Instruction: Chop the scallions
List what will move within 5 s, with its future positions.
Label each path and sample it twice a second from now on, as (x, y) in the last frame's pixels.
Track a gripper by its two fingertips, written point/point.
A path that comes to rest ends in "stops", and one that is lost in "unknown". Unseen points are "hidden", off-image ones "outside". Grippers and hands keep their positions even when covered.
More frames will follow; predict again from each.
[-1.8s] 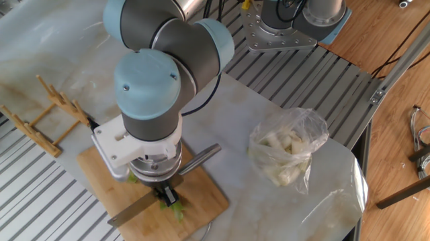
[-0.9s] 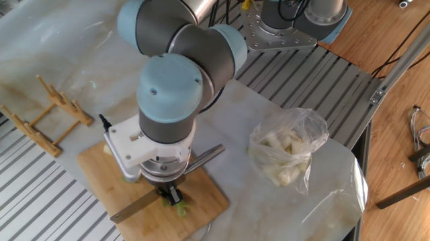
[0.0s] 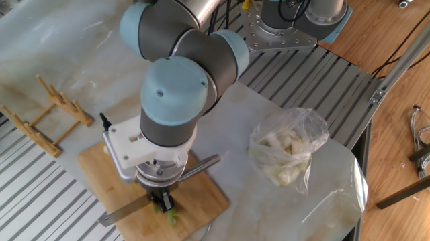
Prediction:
steel knife: (159, 191) (164, 186) (166, 183) (166, 184) (166, 186) (165, 188) (164, 193) (161, 200) (168, 195) (167, 197) (174, 191)
leafy green scallion piece: (165, 206) (171, 202) (174, 198) (176, 198) (178, 199) (179, 200) (181, 204) (183, 209) stops
gripper: (153, 196)/(153, 196) (159, 190)/(159, 189) (164, 186)/(164, 185) (165, 183)/(165, 183) (162, 190)/(161, 190) (160, 197)/(160, 197) (156, 200)/(156, 200) (159, 205)/(159, 205) (165, 200)/(165, 200) (165, 202)/(165, 202) (170, 197)/(170, 196)

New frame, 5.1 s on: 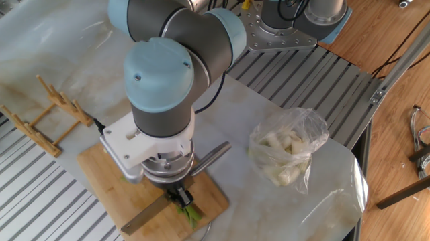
steel knife: (175, 189) (180, 187) (179, 186) (177, 187) (175, 189) (170, 190) (165, 190) (160, 191) (160, 193) (160, 196) (160, 199)
leafy green scallion piece: (186, 210) (186, 210) (186, 210) (185, 210) (185, 207) (182, 206) (178, 206) (174, 205) (179, 212) (184, 221) (190, 230)
gripper: (171, 196)/(171, 195) (177, 192)/(176, 192) (176, 191)/(176, 190) (174, 192)/(174, 192) (170, 196)/(170, 196) (164, 193)/(163, 192) (155, 190)/(155, 190) (156, 197)/(156, 196) (160, 201)/(159, 200) (153, 201)/(153, 200) (155, 203)/(154, 202)

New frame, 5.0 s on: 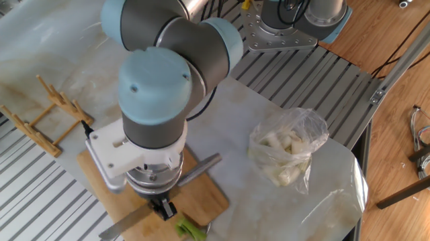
steel knife: (160, 199) (170, 210) (178, 222) (181, 228) (178, 226) (173, 219) (168, 212) (163, 210) (158, 208) (154, 211) (148, 208)
leafy green scallion piece: (190, 230) (190, 230) (190, 230) (190, 230) (189, 228) (184, 221) (178, 214) (174, 210) (169, 207) (165, 207) (161, 205)
gripper: (154, 203)/(154, 202) (164, 217)/(164, 216) (174, 230)/(174, 229) (175, 235)/(175, 235) (172, 232)/(172, 232) (165, 224)/(165, 224) (158, 217)/(158, 216) (157, 215)/(156, 215) (154, 216)/(154, 215) (150, 223)/(149, 223) (143, 225)/(143, 225)

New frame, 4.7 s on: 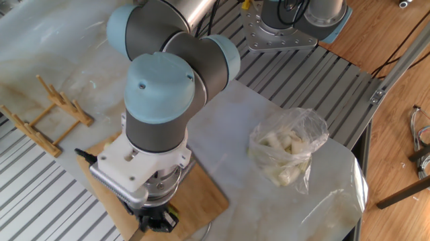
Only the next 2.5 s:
steel knife: (153, 212) (144, 206) (135, 200) (131, 199) (127, 199) (123, 199)
leafy green scallion piece: (165, 207) (159, 204) (154, 202) stops
gripper: (148, 225)/(148, 224) (142, 224)/(141, 224) (130, 214)/(130, 214) (122, 198)/(122, 198) (126, 199)/(125, 199) (120, 202)/(120, 201)

